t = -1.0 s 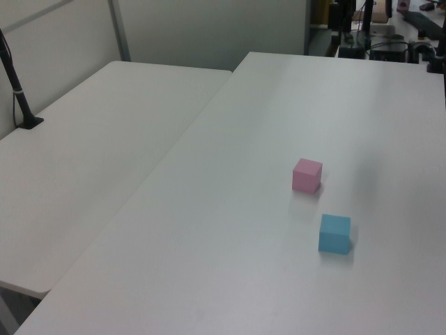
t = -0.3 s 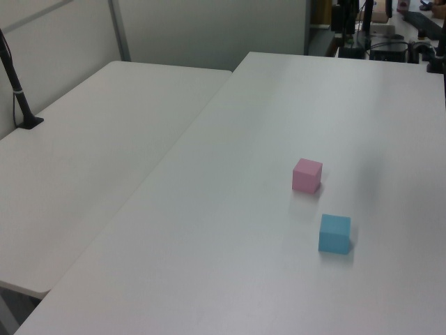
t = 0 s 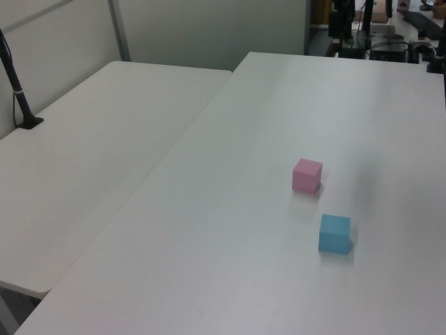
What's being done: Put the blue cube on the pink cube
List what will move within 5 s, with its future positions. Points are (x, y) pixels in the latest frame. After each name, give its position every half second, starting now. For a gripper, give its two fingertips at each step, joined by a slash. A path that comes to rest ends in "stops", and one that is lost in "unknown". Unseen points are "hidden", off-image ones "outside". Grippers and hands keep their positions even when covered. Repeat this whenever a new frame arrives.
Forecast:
blue cube: (334, 234) (334, 234) (334, 234) (334, 234) (334, 230) (329, 189) (316, 131) (307, 147) (309, 158) stops
gripper: (347, 41)/(338, 53) (338, 72)/(332, 88) (331, 151)/(329, 176) (332, 194)/(332, 223) (334, 227)/(335, 250) (331, 182)/(328, 198) (321, 125)/(315, 135) (311, 141)/(305, 153) (312, 152)/(307, 164) (316, 137)/(305, 157) (341, 65)/(327, 81)

